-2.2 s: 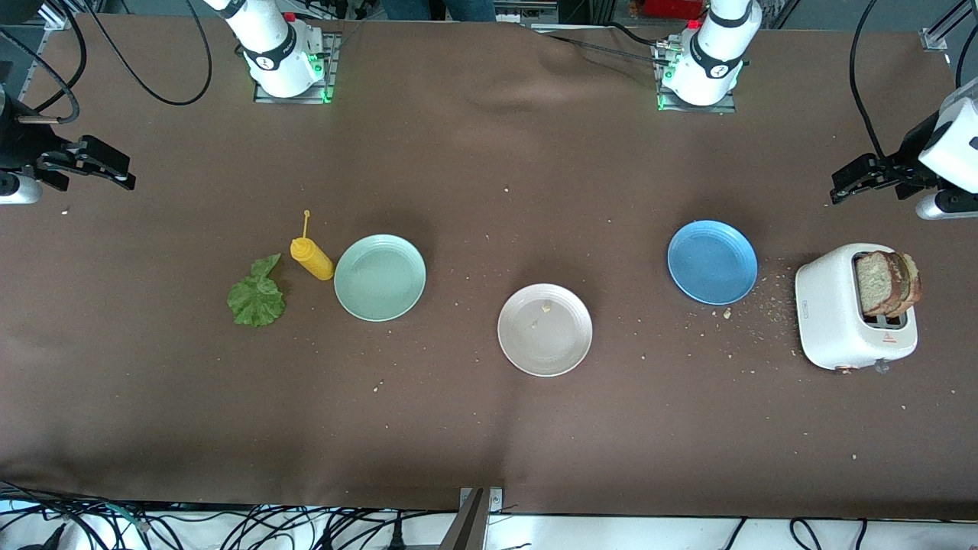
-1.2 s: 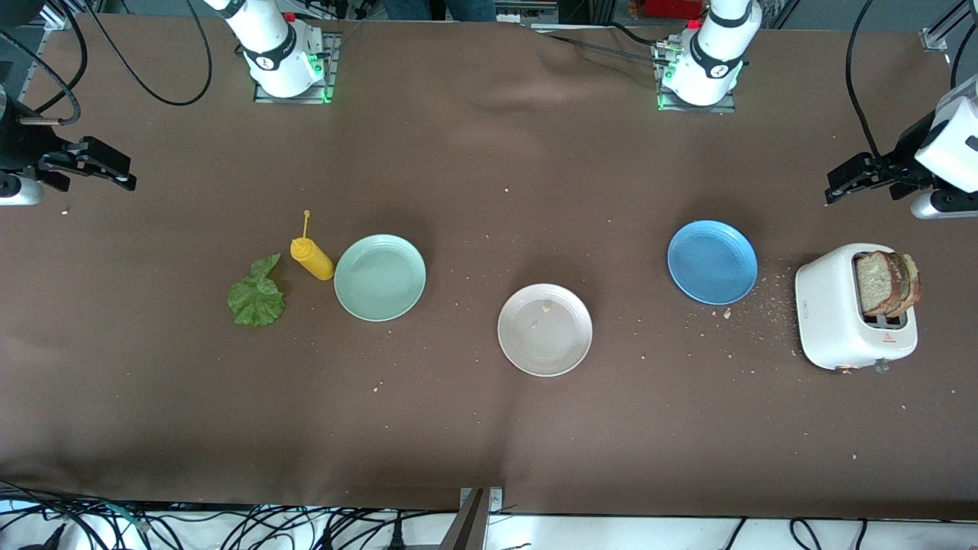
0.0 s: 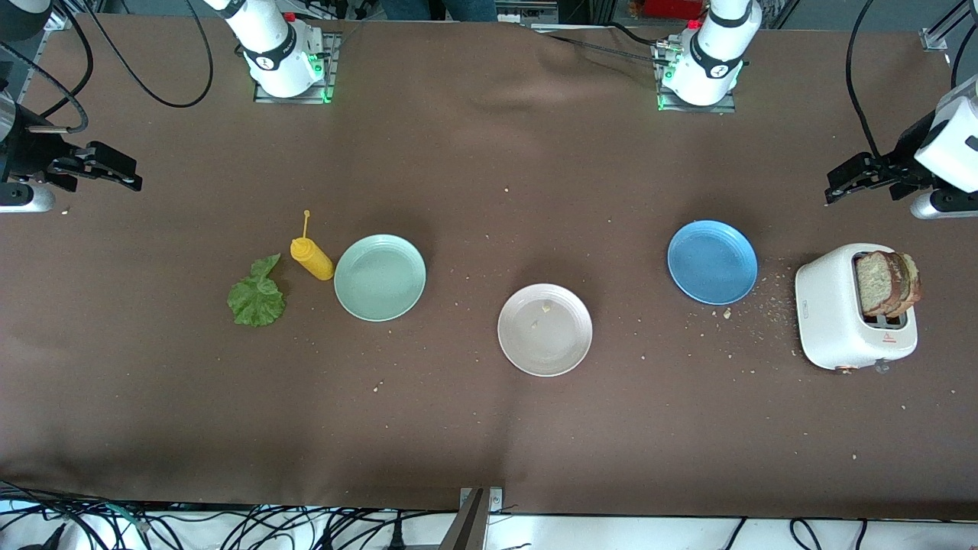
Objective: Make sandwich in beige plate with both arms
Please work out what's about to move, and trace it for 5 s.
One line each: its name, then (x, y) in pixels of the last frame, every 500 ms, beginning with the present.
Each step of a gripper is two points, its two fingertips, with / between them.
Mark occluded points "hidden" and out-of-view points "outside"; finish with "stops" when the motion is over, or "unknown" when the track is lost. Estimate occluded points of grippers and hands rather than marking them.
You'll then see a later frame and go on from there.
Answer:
robot's left gripper: (828, 197)/(888, 194) (828, 197)/(888, 194) (828, 197)/(888, 195) (828, 197)/(888, 195) (828, 197)/(888, 195) (828, 197)/(888, 195) (830, 204)/(889, 203) (866, 240)/(921, 238) (856, 267)/(906, 265) (860, 283)/(908, 281) (851, 293)/(896, 292)
robot's right gripper: (76, 186)/(136, 185) (77, 187)/(137, 186) (79, 188)/(138, 188) (84, 193)/(143, 192) (82, 193)/(142, 192) (96, 205)/(154, 203) (101, 203)/(157, 199) (135, 230)/(182, 211) (176, 254)/(199, 215) (223, 279)/(229, 236) (271, 282)/(268, 240)

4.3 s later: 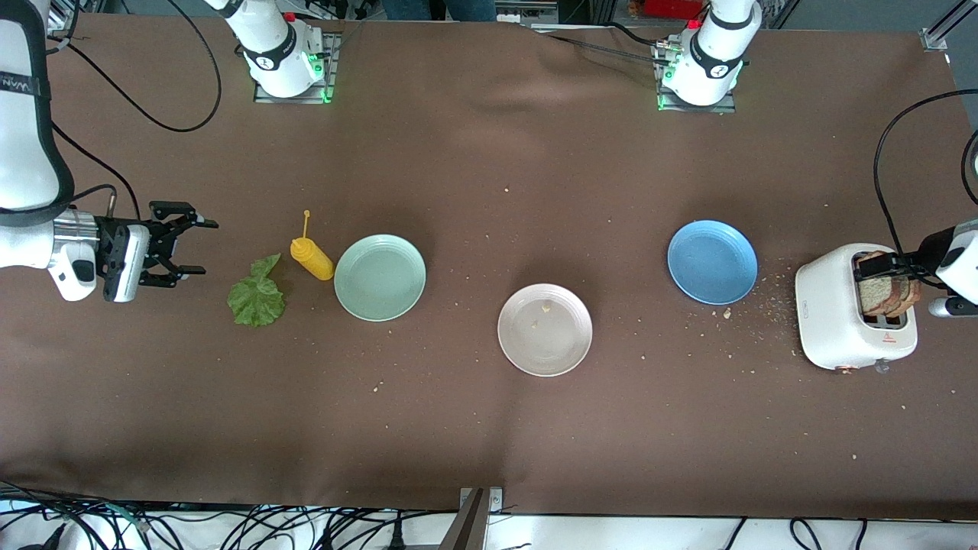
yellow mustard bottle: (312, 258) (312, 258) (312, 258) (311, 257) (308, 254) (293, 253) (267, 254) (264, 262) (295, 269) (358, 272) (413, 275)
bread slice: (877, 283) (877, 283) (876, 282) (879, 274) (814, 265) (620, 280) (549, 302) (542, 314) (558, 322) stops
robot's left gripper: (857, 277)/(906, 275) (856, 288)/(903, 287) (853, 294)/(882, 295) (901, 280)/(908, 281) (836, 266)/(840, 267) (623, 284)/(626, 285) (553, 313)/(555, 313) (550, 321)/(560, 321) (597, 341)/(626, 342) (709, 346)/(747, 348) (802, 332)/(845, 329)
robot's right gripper: (204, 269)/(216, 227) (257, 285)/(256, 242) (290, 282)/(285, 241) (320, 272)/(312, 233) (325, 260)/(321, 239) (310, 257)/(308, 247) (276, 254)/(275, 251) (281, 260)/(280, 257) (306, 270)/(306, 267) (353, 274)/(353, 272) (402, 273)/(403, 271)

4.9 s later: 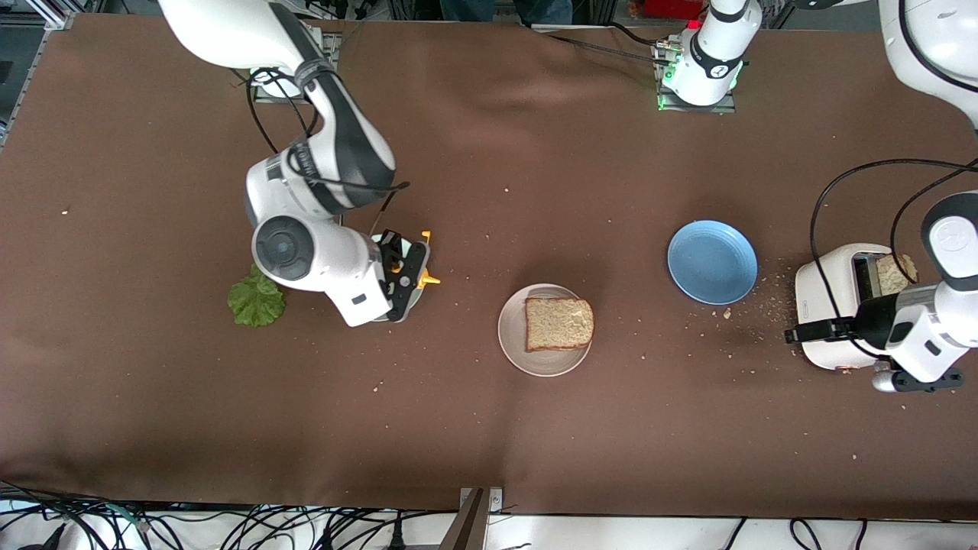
yellow mustard bottle: (410, 275) (428, 277) (447, 279) (459, 277) (458, 275) (415, 284) (372, 294) (323, 281) (296, 262) (301, 256) (304, 257)
robot's left gripper: (785, 337)/(826, 335) (837, 322)/(887, 321) (850, 320)/(901, 318) (870, 305)/(920, 302) (884, 290)/(935, 287) (880, 290)/(930, 287) (864, 291)/(915, 290) stops
robot's right gripper: (395, 274)/(396, 271) (428, 276)/(429, 273) (456, 287)/(456, 285) (464, 294)/(464, 292) (461, 288)/(462, 286) (440, 289)/(442, 287) (386, 297)/(386, 294) (323, 286)/(323, 283) (308, 257)/(307, 254) (316, 256)/(315, 253) (317, 266)/(313, 248)

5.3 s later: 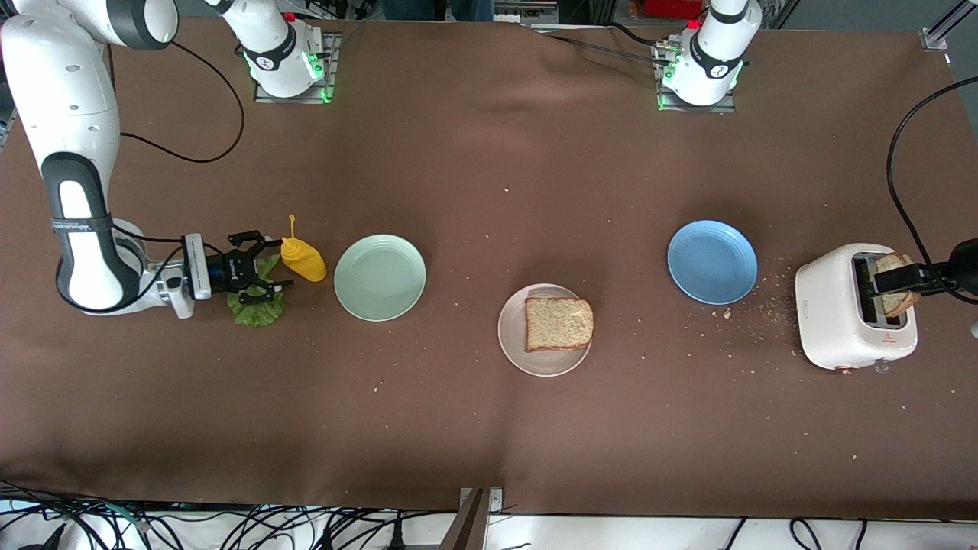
green lettuce leaf: (257, 296) (257, 296) (257, 296) (257, 296) (256, 296) (254, 295) (248, 295) (233, 291) (229, 282) (300, 258) (385, 257)
robot's right gripper: (295, 278)/(288, 244) (249, 286)/(243, 241) (213, 302)/(224, 265) (206, 308)/(232, 284) (226, 304)/(254, 291) (237, 296)/(247, 292) (239, 297)/(241, 296) (213, 296)/(216, 294) (199, 279)/(202, 278) (268, 240)/(271, 239) (367, 251)/(370, 251)

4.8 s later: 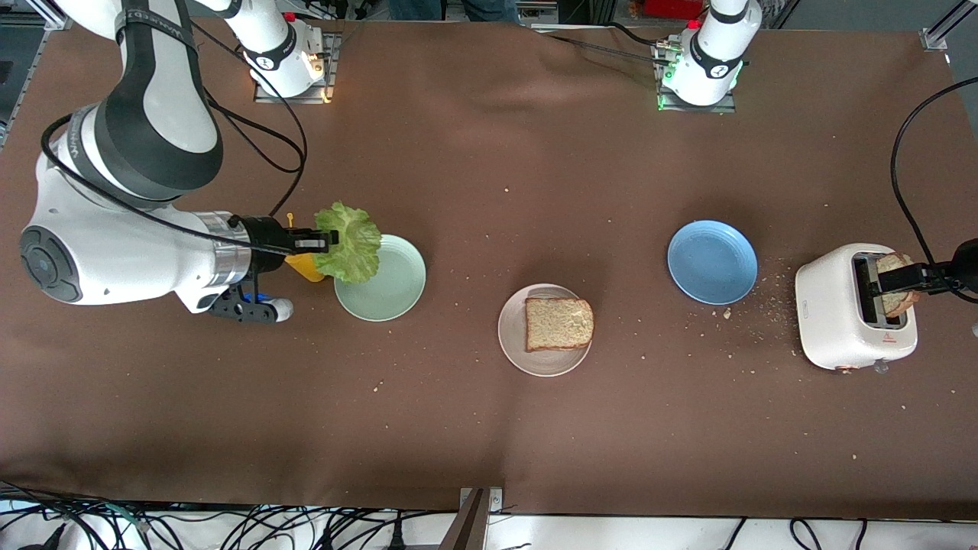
green lettuce leaf: (347, 243) (459, 284) (528, 316) (546, 326) (546, 324) (540, 321) stops
robot's left gripper: (871, 290)/(924, 288) (871, 290)/(924, 289) (871, 290)/(924, 289) (871, 290)/(924, 289) (870, 290)/(924, 289) (870, 290)/(924, 289) (870, 290)/(924, 289) (870, 290)/(924, 289) (871, 291)/(925, 289) (911, 289)/(964, 290) (899, 291)/(950, 291)
robot's right gripper: (333, 237)/(336, 237) (458, 276)/(460, 278) (524, 311)/(525, 313) (539, 323)/(540, 325) (540, 315)/(542, 322) (523, 292)/(543, 318) (464, 279)/(497, 303) (382, 283)/(425, 300) (258, 283)/(310, 289) (153, 239)/(209, 242) (95, 205)/(152, 209)

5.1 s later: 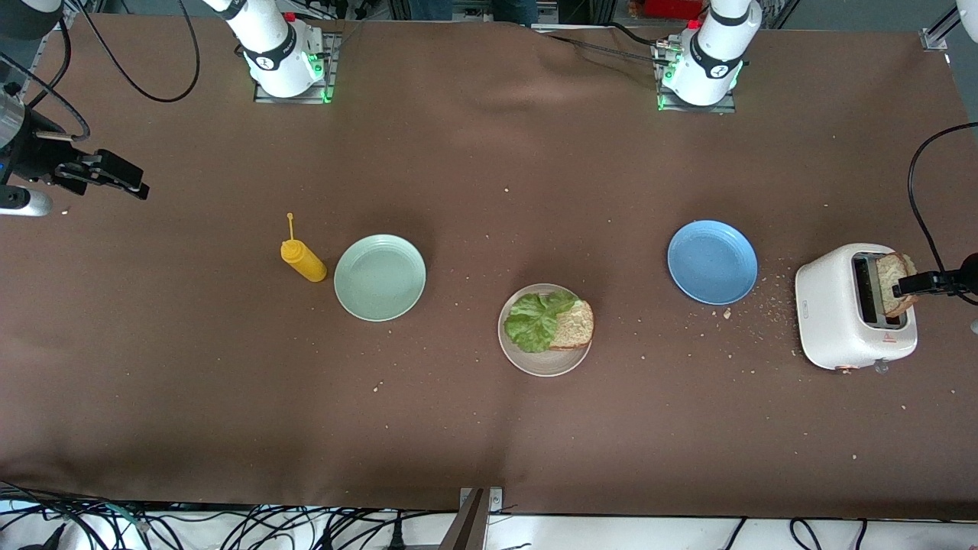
bread slice: (897, 284) (896, 283) (896, 281) (852, 279) (682, 281) (574, 309) (532, 319) stops
robot's left gripper: (895, 292)/(945, 291) (883, 283)/(911, 283) (902, 275)/(908, 275) (885, 263)/(891, 264) (682, 269)/(685, 270) (553, 304)/(557, 305) (543, 309)/(546, 310) (568, 325)/(587, 326) (643, 350)/(673, 349) (746, 343)/(784, 344) (776, 287)/(829, 290)
robot's right gripper: (85, 188)/(142, 192) (63, 172)/(122, 178) (66, 184)/(127, 186) (66, 184)/(126, 186) (71, 187)/(131, 188) (79, 187)/(139, 187) stops

